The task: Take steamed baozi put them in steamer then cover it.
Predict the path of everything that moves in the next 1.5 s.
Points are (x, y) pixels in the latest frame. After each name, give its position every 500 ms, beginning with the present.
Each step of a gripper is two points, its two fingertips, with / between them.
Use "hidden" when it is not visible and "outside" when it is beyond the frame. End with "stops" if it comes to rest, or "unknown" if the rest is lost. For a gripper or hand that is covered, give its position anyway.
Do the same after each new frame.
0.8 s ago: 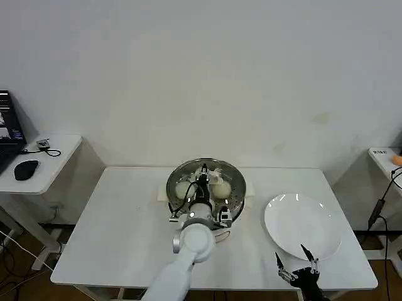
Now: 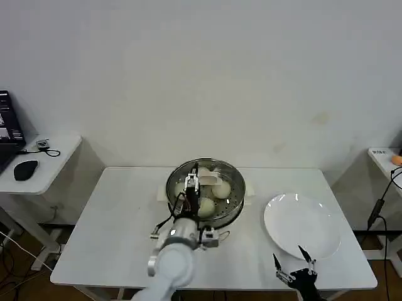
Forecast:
robot's left gripper: (201, 166)/(204, 183) (160, 171)/(174, 187) (108, 207)/(135, 211) (92, 232)/(118, 232)

